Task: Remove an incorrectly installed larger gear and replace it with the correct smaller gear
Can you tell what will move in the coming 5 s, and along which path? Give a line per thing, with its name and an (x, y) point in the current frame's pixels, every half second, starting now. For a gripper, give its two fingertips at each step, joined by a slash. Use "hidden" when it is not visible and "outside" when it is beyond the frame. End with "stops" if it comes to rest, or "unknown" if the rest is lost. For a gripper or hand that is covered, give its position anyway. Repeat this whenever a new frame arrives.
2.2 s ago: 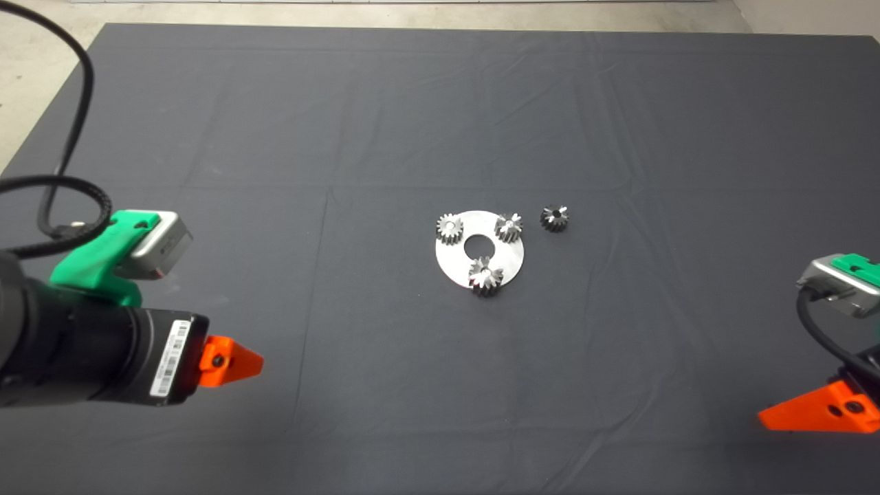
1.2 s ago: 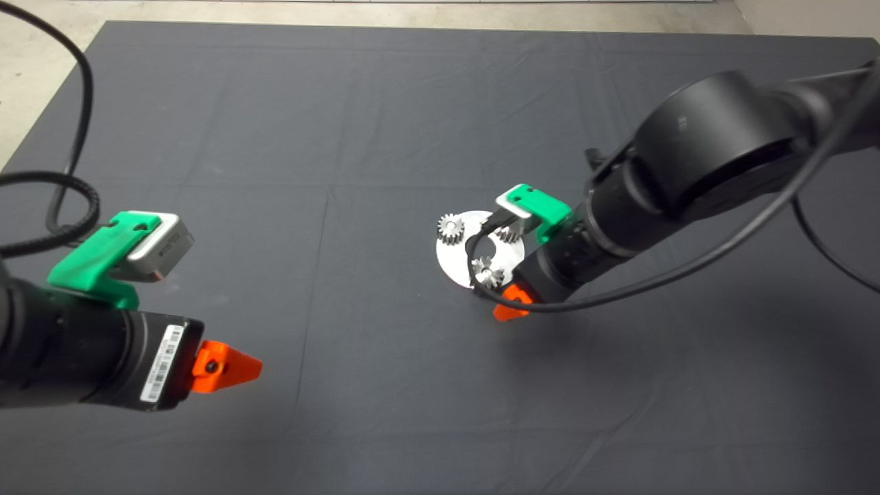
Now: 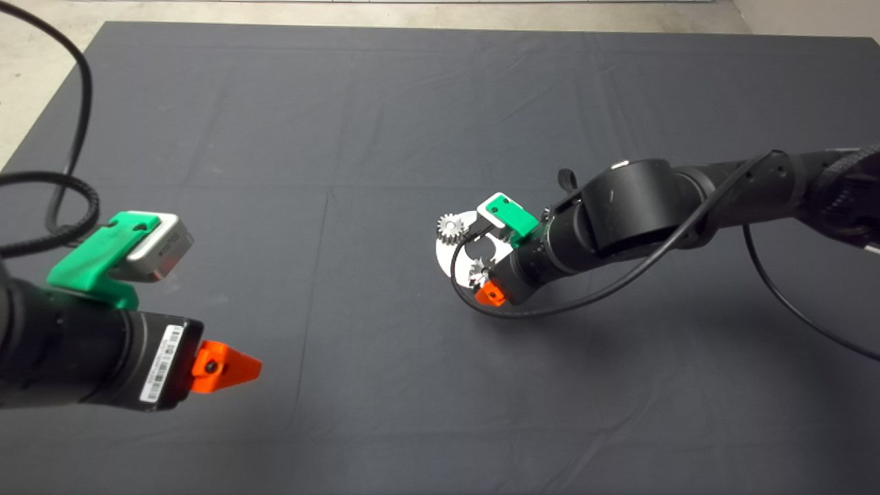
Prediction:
large silver bevel gear: (485, 276) hidden hidden (485, 276) (485, 276) (485, 276) (485, 276) (485, 276) (485, 275) (484, 265) (495, 259)
robot's right gripper: (482, 294)/(527, 257) (465, 293)/(510, 257) (460, 286)/(501, 251) (464, 297)/(500, 267) (468, 292)/(499, 267) (471, 290)/(497, 269) (474, 288)/(496, 270) (475, 287)/(496, 270) (475, 287)/(496, 271) (475, 280)/(496, 263) (473, 272)/(494, 253)

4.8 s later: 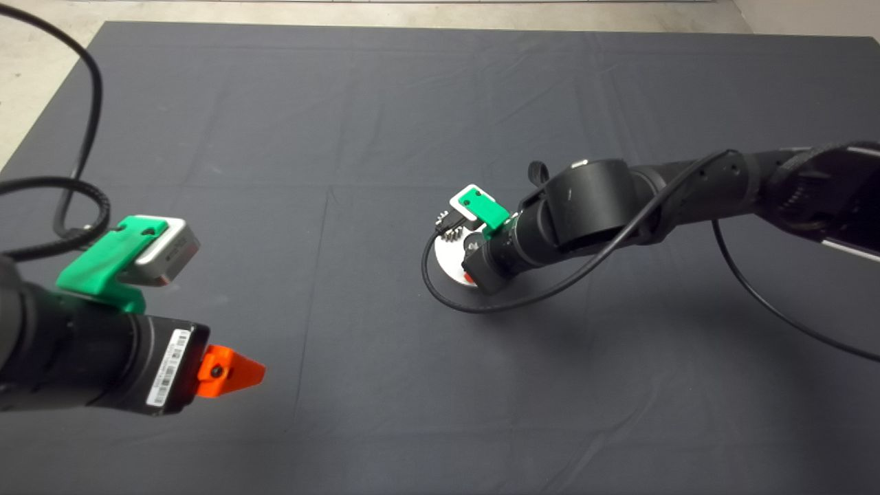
large silver bevel gear: (481, 257) (518, 265) (575, 296) (581, 299) (586, 303) stops
robot's left gripper: (163, 361)/(262, 373) (165, 361)/(263, 374) (170, 363)/(268, 378) (171, 369)/(268, 383) (169, 371)/(267, 385) (169, 371)/(266, 385) (168, 371)/(266, 385) (167, 375)/(265, 389) (155, 375)/(256, 385) (145, 378)/(247, 383) (145, 379)/(247, 384)
robot's right gripper: (472, 274)/(493, 257) (520, 274)/(542, 257) (563, 304)/(585, 288) (572, 314)/(594, 298) (576, 312)/(597, 296) (577, 308)/(599, 293) (576, 307)/(600, 289) (574, 304)/(603, 284) (567, 248)/(602, 232) (567, 200)/(609, 184) (558, 197)/(603, 180)

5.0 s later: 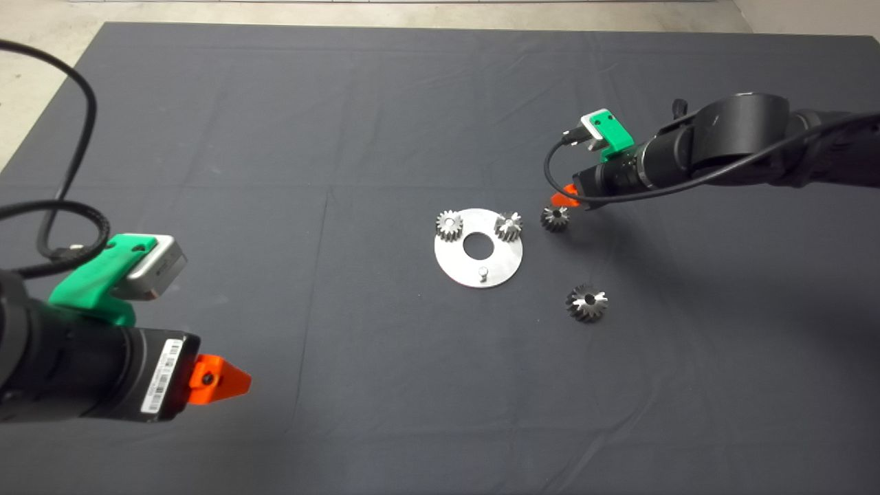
robot's right gripper: (558, 197)/(603, 180) (542, 226)/(581, 210) (541, 224)/(581, 206) (541, 217)/(581, 200) (541, 216)/(577, 202) (543, 220)/(576, 207) (546, 219)/(575, 208) (547, 217)/(572, 209) (548, 218)/(570, 211) stops

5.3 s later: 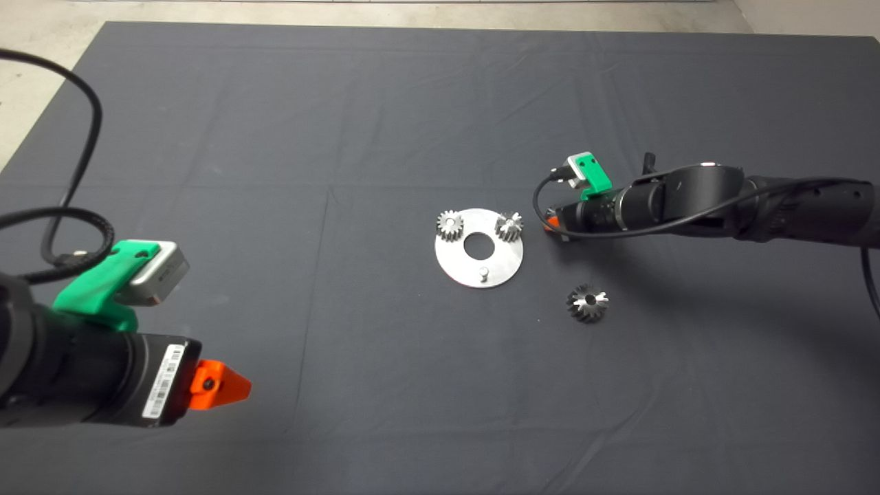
small silver bevel gear: (557, 220) (543, 216) (526, 217) (495, 248) (489, 249) (487, 250) (486, 253) (486, 261) stops
robot's left gripper: (146, 385)/(248, 390) (146, 384)/(248, 390) (147, 391)/(249, 397) (147, 398)/(249, 403) stops
robot's right gripper: (551, 222)/(568, 217) (572, 179)/(590, 171) (509, 227)/(526, 216) (486, 260)/(502, 248) (482, 262)/(497, 249) (478, 264)/(493, 250) (484, 268)/(497, 252) (484, 277)/(497, 261) stops

